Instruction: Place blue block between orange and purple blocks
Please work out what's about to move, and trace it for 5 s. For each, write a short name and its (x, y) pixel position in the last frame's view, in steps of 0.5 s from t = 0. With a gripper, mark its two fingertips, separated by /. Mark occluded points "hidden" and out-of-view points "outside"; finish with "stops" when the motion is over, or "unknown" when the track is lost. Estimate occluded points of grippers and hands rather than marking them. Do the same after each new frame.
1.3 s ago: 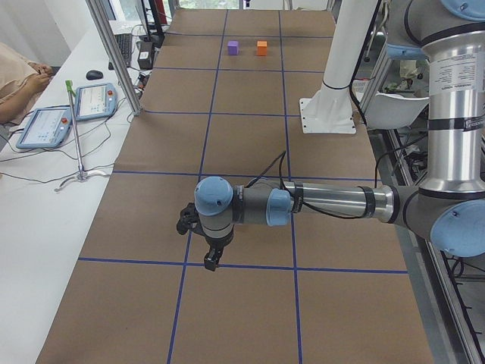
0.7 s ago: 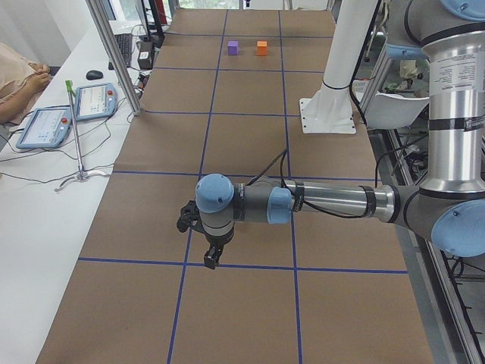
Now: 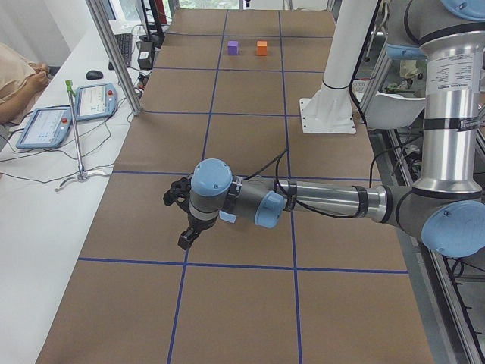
light blue block: (230, 212) (230, 212) (230, 212) (230, 212) (229, 212) (227, 204) (224, 175) (223, 143) (228, 130) (233, 117) (235, 110)
robot's left gripper: (190, 246)/(208, 224) (198, 229)/(215, 210) (214, 220)/(227, 201) (222, 218)/(232, 201) (228, 221)/(236, 204) (228, 219)/(234, 208) (223, 187)/(228, 176) (230, 134)/(232, 124) (240, 111)/(240, 103) (238, 116)/(239, 108) (233, 112)/(234, 101)

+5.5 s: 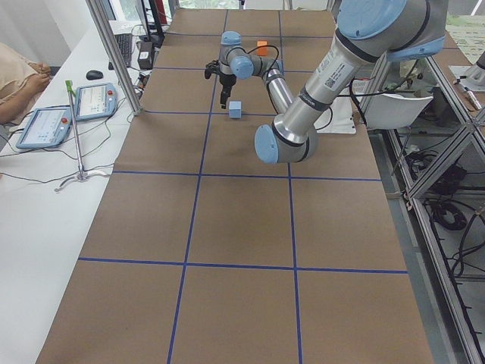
light blue block: (235, 110) (235, 110) (235, 110) (235, 110) (235, 110) (235, 110) (235, 110) (235, 110) (235, 110) (231, 88) (227, 64)
robot's left gripper: (224, 109)/(228, 98) (216, 129)/(220, 118) (203, 168)/(211, 155) (189, 229)/(202, 209) (193, 281)/(205, 253) (201, 286)/(213, 257) (210, 284)/(221, 255) stops
robot's right gripper: (244, 8)/(241, 4) (239, 6)/(236, 5) (229, 17)/(226, 17) (230, 52)/(228, 48) (238, 82)/(236, 74) (240, 102)/(239, 92) (237, 111)/(236, 100) (235, 115)/(235, 104) (235, 116)/(235, 108) (231, 105)/(230, 98) (226, 73)/(225, 67)

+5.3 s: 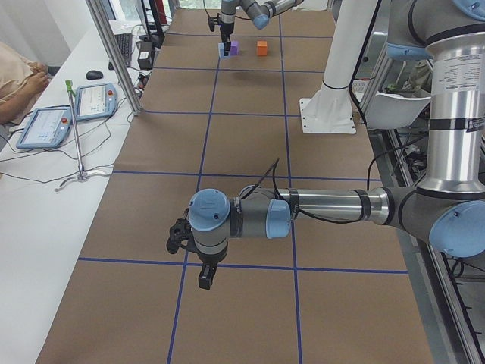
light blue block: (224, 51) (231, 45) (238, 40) (243, 39) (246, 43) (247, 46) stops
robot's right gripper: (227, 58)/(225, 53) (237, 44)/(235, 39) (241, 42)/(241, 37) (245, 47)/(245, 43) (248, 50)/(247, 45) (249, 53)/(248, 48) (249, 55)/(248, 50) (249, 55)/(248, 50) (249, 54)/(248, 47) (245, 43)/(245, 36) (244, 27)/(243, 20)

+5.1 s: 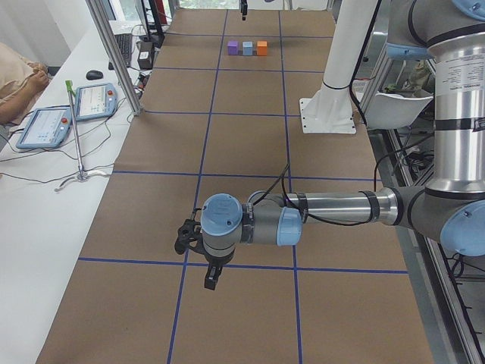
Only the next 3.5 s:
robot's right gripper: (245, 23)/(244, 16) (251, 10)/(250, 3) stops

